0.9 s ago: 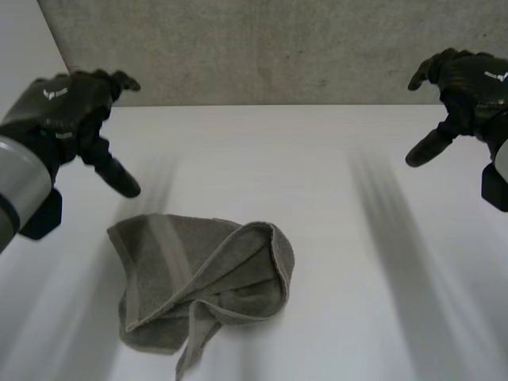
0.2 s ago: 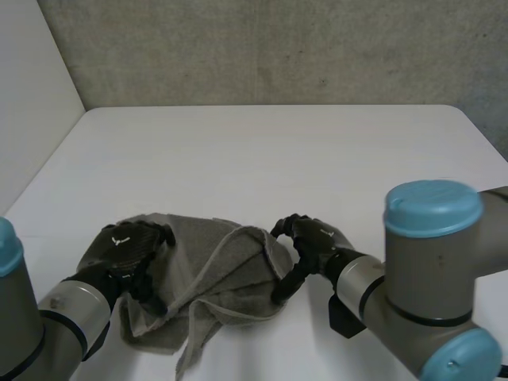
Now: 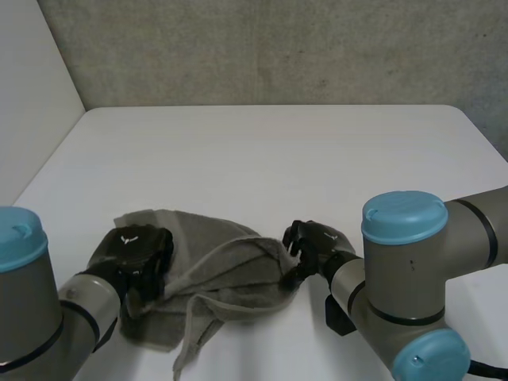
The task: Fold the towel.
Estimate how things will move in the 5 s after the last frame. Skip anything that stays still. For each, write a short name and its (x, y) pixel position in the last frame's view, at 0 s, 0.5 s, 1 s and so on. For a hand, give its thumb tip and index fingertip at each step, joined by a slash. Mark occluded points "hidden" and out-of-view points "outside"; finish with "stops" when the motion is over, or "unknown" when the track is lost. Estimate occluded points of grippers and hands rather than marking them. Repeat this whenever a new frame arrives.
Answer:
gray towel: (202, 277) (206, 269) (238, 36) (262, 202) (260, 204) (257, 205) (256, 206) (256, 206) (255, 203) (250, 192) (244, 181)
left robot hand: (156, 297)/(164, 279) (159, 244)/(169, 230) outside (141, 225)/(151, 210) (130, 233)/(139, 218) (118, 241)/(127, 227) (114, 246)/(124, 232) (115, 247)/(125, 233) (111, 240)/(121, 227) (91, 208)/(100, 193) (71, 176)/(80, 159)
right robot hand: (284, 286)/(286, 249) (289, 236)/(284, 208) outside (300, 254)/(274, 214) (331, 233)/(310, 193) (362, 212)/(345, 171) (377, 205)/(363, 165) (378, 205)/(365, 165) (379, 196)/(366, 159) (388, 160)/(377, 132) (397, 125)/(388, 105)

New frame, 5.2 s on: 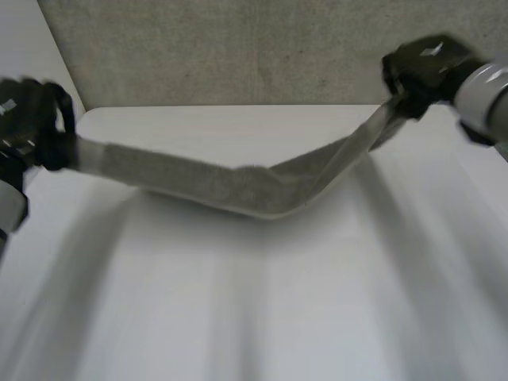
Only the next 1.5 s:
gray towel: (242, 177) (253, 180) (244, 76) (249, 187)
left robot hand: (63, 163)/(72, 146) (57, 146)/(63, 131) outside (113, 207)/(119, 197)
right robot hand: (400, 110)/(393, 94) (452, 132)/(441, 116) outside (390, 200)/(383, 187)

